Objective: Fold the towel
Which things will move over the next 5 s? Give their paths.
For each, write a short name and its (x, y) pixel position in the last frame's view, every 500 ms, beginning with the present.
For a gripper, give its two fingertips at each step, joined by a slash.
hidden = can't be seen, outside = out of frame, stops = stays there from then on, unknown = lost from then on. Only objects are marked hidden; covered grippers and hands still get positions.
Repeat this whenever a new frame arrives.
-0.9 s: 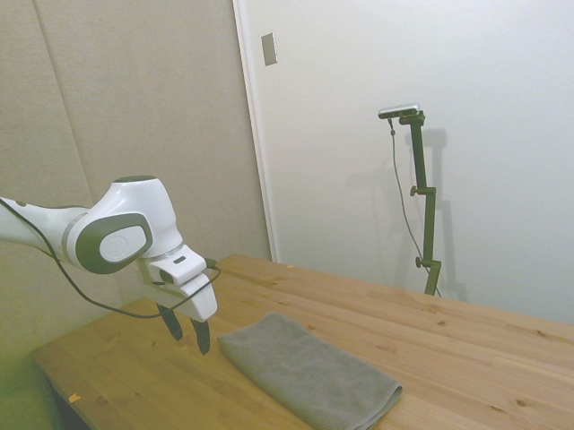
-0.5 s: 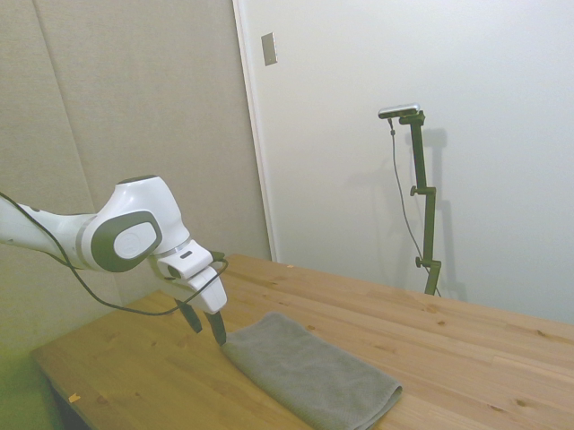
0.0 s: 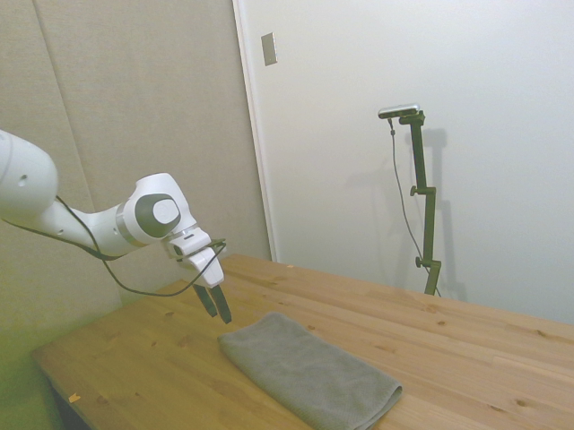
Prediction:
gray towel: (310, 373) (310, 373) (310, 373) (310, 373) (310, 373) (310, 372) (311, 372) (312, 372) (312, 370) (311, 361) (317, 362)
gripper: (228, 319)/(216, 313) (250, 321)/(238, 317) (249, 322)/(236, 320) (254, 325)/(241, 324) (260, 331)/(246, 330) (263, 335)/(249, 335) (264, 337)/(252, 337) (261, 341)/(256, 341) (264, 331)/(264, 331) (269, 305)/(268, 305) (281, 308)/(281, 308)

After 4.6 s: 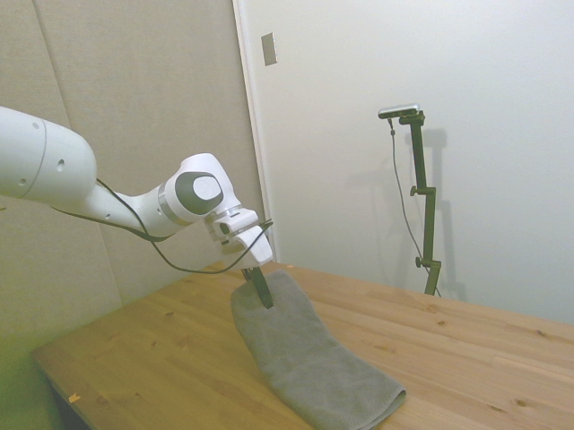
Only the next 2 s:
gray towel: (311, 359) (319, 362) (327, 365) (341, 377) (349, 392)
gripper: (269, 303)/(269, 303) (287, 311)/(286, 311) (311, 327)/(311, 327) (334, 354)/(333, 353) (344, 363)/(339, 359)

